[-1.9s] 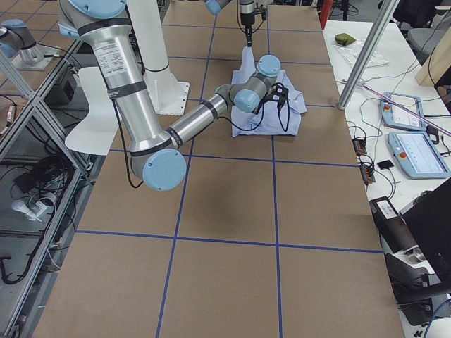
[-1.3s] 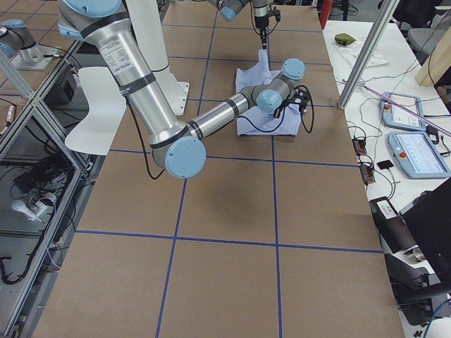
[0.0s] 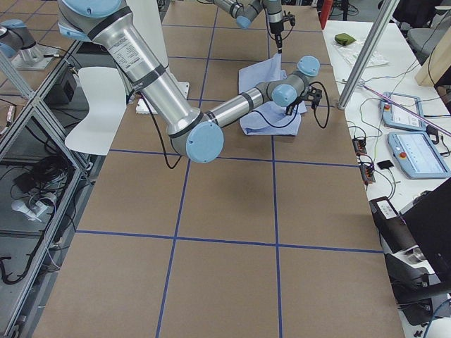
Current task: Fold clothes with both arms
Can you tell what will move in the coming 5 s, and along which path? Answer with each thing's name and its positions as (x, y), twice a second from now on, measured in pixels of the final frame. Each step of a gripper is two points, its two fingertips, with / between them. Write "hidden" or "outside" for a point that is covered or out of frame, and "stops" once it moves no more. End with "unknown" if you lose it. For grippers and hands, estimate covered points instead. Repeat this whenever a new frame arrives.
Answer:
robot's right gripper: (287, 113)/(286, 114) (286, 118)/(286, 118) (286, 119)/(286, 120) (287, 118)/(287, 118) (287, 117)/(287, 120) (289, 111)/(286, 125) (268, 111)/(265, 126) (250, 117)/(248, 131) (249, 121)/(247, 134) (249, 126)/(248, 134) (248, 128)/(247, 134)

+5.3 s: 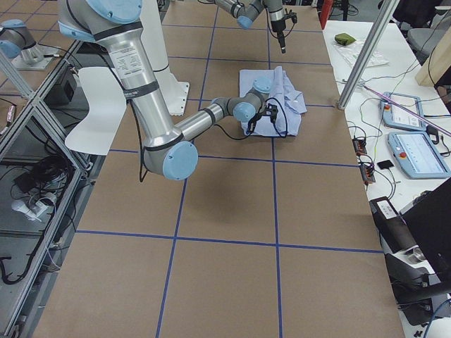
light blue shirt: (271, 104) (271, 104) (271, 104) (271, 104) (270, 104) (270, 104) (261, 109) (245, 115) (229, 121) (213, 127) (213, 127)
robot's right gripper: (249, 131)/(249, 131) (250, 129)/(250, 132) (251, 126)/(250, 134) (251, 128)/(250, 133) (250, 130)/(250, 130) (244, 124)/(244, 124) (229, 124)/(229, 124) (203, 129)/(203, 130) (177, 133)/(177, 133) (162, 129)/(162, 129) (170, 126)/(167, 134)

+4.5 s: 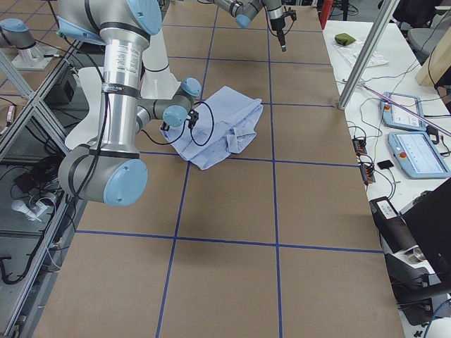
robot's left gripper: (282, 46)/(284, 52) (282, 47)/(283, 53) (265, 58)/(267, 63) (238, 75)/(241, 79) (226, 82)/(230, 87) (224, 83)/(227, 89) (224, 84)/(227, 89) (224, 85)/(228, 91) (224, 86)/(228, 91) (224, 88)/(227, 91) (225, 90)/(226, 90)
robot's right gripper: (163, 129)/(163, 129) (168, 127)/(165, 133) (200, 117)/(192, 131) (221, 109)/(214, 125) (225, 108)/(218, 124) (226, 108)/(219, 124) (228, 107)/(221, 123) stops

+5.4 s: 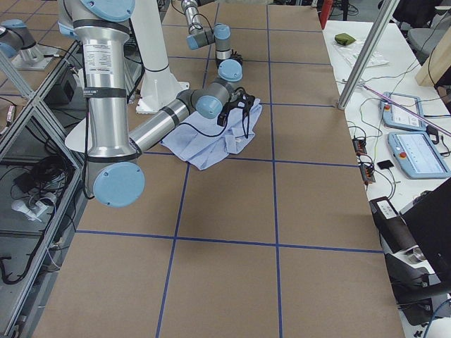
light blue shirt: (213, 127) (218, 124) (231, 119) (244, 114) (256, 110) stops
robot's left gripper: (225, 90)/(225, 90) (235, 87)/(235, 87) (256, 84)/(256, 84) (277, 83)/(277, 84) (292, 82)/(292, 82) (299, 85)/(299, 85) (299, 84)/(301, 85) (296, 74)/(300, 79) (290, 52)/(292, 57) (282, 44)/(282, 48) (279, 44)/(279, 47)
robot's right gripper: (230, 109)/(223, 125) (231, 109)/(223, 125) (232, 109)/(224, 125) (234, 109)/(226, 125) (235, 107)/(228, 123) (236, 105)/(229, 121) (240, 98)/(233, 115) (252, 85)/(246, 102) (254, 89)/(249, 104) (252, 92)/(250, 103) (251, 93)/(251, 101)

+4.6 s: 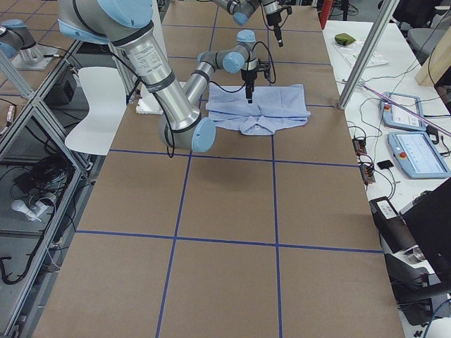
robot's left gripper: (281, 44)/(281, 47) (279, 44)/(279, 47) (278, 45)/(279, 48) (277, 47)/(278, 50) (277, 48)/(278, 51) (277, 49)/(278, 51) (274, 53)/(275, 55) stops
robot's right gripper: (252, 92)/(250, 103) (251, 94)/(250, 101) (247, 99)/(248, 105) (243, 102)/(245, 107) (243, 103)/(244, 107) (244, 111)/(247, 115) (246, 130)/(250, 135) (246, 128)/(250, 134) (238, 113)/(243, 121) (231, 112)/(237, 119) (232, 113)/(238, 120)

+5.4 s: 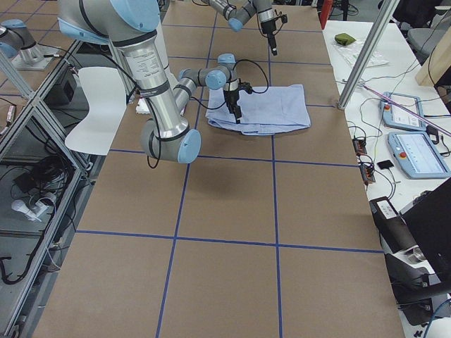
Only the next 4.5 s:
robot's left gripper: (274, 54)/(275, 56) (274, 53)/(275, 56) (273, 52)/(274, 54) (273, 51)/(274, 53) (273, 52)/(274, 54) (273, 52)/(274, 54) (273, 52)/(274, 54) (267, 57)/(268, 59) (246, 69)/(248, 71) (226, 82)/(229, 85)
robot's right gripper: (232, 117)/(238, 124) (239, 122)/(244, 129) (246, 130)/(252, 138) (250, 123)/(256, 132) (255, 126)/(261, 136) (255, 132)/(261, 142) (258, 133)/(263, 144) (254, 120)/(258, 132) (243, 106)/(244, 120) (239, 97)/(239, 112)

